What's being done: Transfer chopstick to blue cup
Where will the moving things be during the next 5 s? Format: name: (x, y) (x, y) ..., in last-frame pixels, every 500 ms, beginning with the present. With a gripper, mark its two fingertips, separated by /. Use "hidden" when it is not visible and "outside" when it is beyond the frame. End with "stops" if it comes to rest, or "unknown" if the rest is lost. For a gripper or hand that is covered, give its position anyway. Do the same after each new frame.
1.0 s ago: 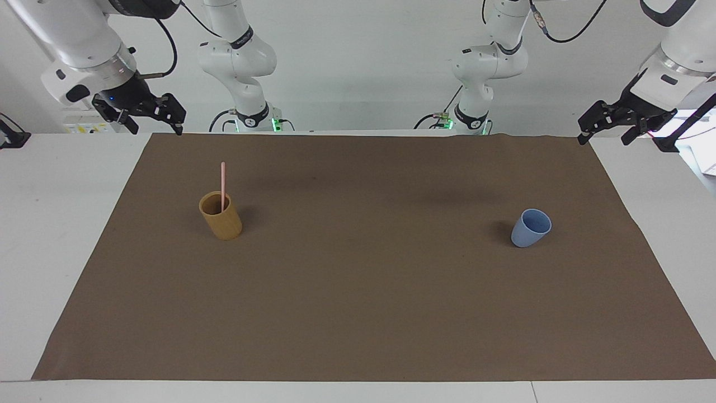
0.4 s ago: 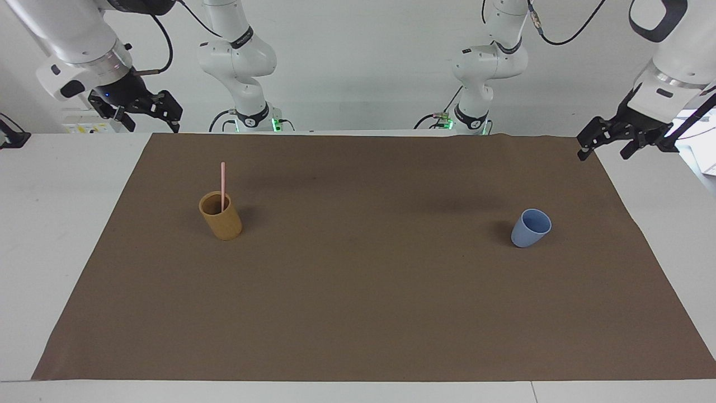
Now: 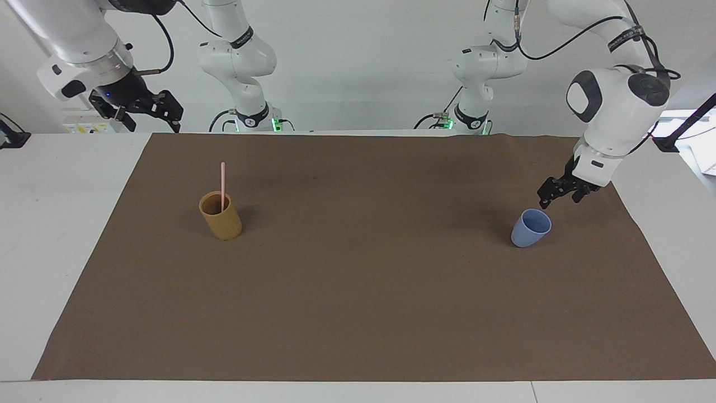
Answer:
pink chopstick: (223, 197) (223, 197) (223, 197) (223, 197) (223, 197) (221, 197) (220, 197) (220, 194) (228, 172) (300, 150) (371, 148)
blue cup: (531, 228) (531, 228) (488, 230) (427, 220) (399, 213) stops
robot's left gripper: (545, 205)/(575, 199) (536, 217)/(551, 213) (530, 226)/(532, 226) (418, 206)/(419, 206) (401, 207)/(420, 202) (466, 187)/(498, 176) (571, 160)/(607, 152) (558, 152)/(595, 146) stops
robot's right gripper: (135, 128)/(176, 130) (141, 131)/(181, 132) (167, 151)/(204, 150) (199, 172)/(229, 171) (208, 178)/(234, 178) (214, 176)/(227, 176) (218, 175)/(227, 175) (220, 172)/(223, 172) (199, 137)/(202, 137) (266, 106)/(270, 106) (375, 112)/(378, 112)

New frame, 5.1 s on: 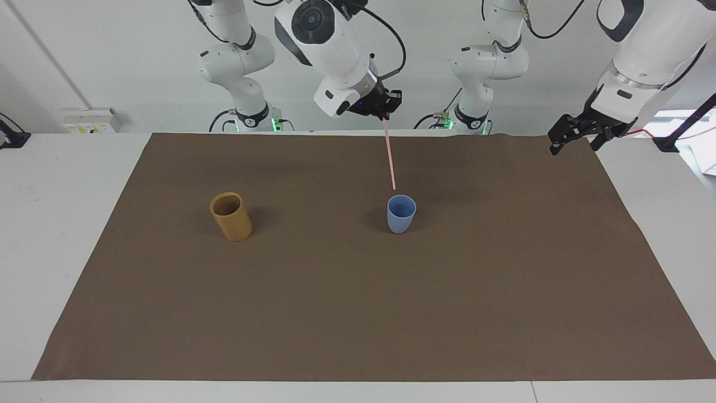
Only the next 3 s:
pink chopstick: (389, 151) (394, 163) (395, 179) (404, 194) (412, 196) stops
robot's right gripper: (384, 118)/(387, 118) (389, 133)/(392, 133) (390, 144)/(393, 144) (381, 150)/(403, 150) (296, 178)/(332, 176) (171, 160)/(210, 160) (120, 118)/(164, 123)

